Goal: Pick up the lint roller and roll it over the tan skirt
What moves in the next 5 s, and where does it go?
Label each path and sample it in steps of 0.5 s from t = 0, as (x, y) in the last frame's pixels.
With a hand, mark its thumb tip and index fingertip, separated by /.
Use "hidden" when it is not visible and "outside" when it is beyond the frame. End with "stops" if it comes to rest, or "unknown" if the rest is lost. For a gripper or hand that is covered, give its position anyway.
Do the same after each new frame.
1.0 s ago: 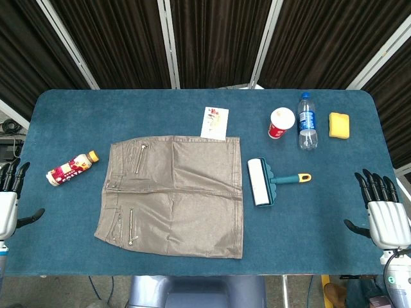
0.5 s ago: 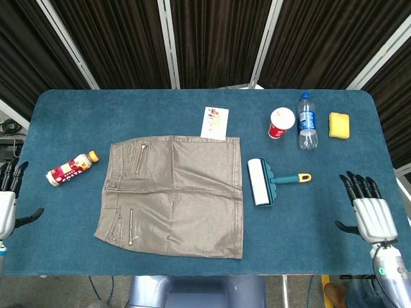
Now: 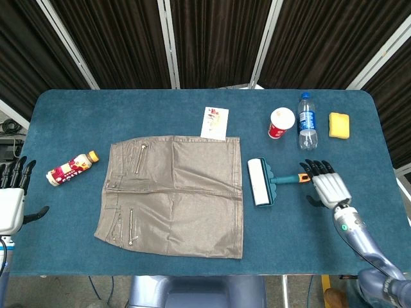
teal lint roller: (272, 181) (272, 181) (272, 181) (263, 177) (235, 184) (200, 206) (192, 214) (226, 187) (225, 190) (200, 212) (216, 197)
left robot hand: (48, 207)/(35, 161) (47, 206)/(34, 160) (46, 205)/(32, 159) (46, 205)/(31, 159) (46, 204)/(31, 158) (43, 204)/(27, 157) (43, 204)/(28, 157) (45, 204)/(30, 157) stops
right robot hand: (307, 196)/(301, 164) (295, 189)/(286, 164) (288, 185)/(279, 167) (282, 183)/(274, 168) (254, 182)/(245, 171) (214, 195)/(204, 189) (204, 201)/(195, 196) (236, 180)/(230, 172) (234, 183)/(228, 175) (208, 203)/(202, 197) (223, 190)/(218, 182)

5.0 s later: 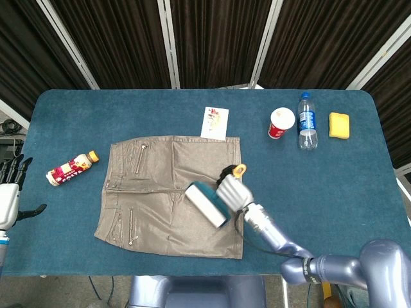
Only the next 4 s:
teal lint roller: (216, 197) (256, 176) (240, 185) (217, 203) (201, 217) (214, 206) (252, 182) (277, 176) (277, 176)
left robot hand: (46, 205)/(31, 158) (51, 206)/(39, 159) (49, 206)/(35, 159) (50, 207)/(37, 160) (50, 207)/(37, 160) (49, 207)/(37, 160) (50, 208)/(38, 161) (51, 209)/(39, 162) (47, 213)/(32, 166)
right robot hand: (223, 190)/(218, 182) (266, 172)/(261, 163) (249, 179)/(244, 171) (225, 196)/(219, 189) (209, 209)/(203, 203) (223, 199)/(217, 191) (262, 178)/(257, 169) (293, 177)/(290, 162) (319, 189)/(315, 154)

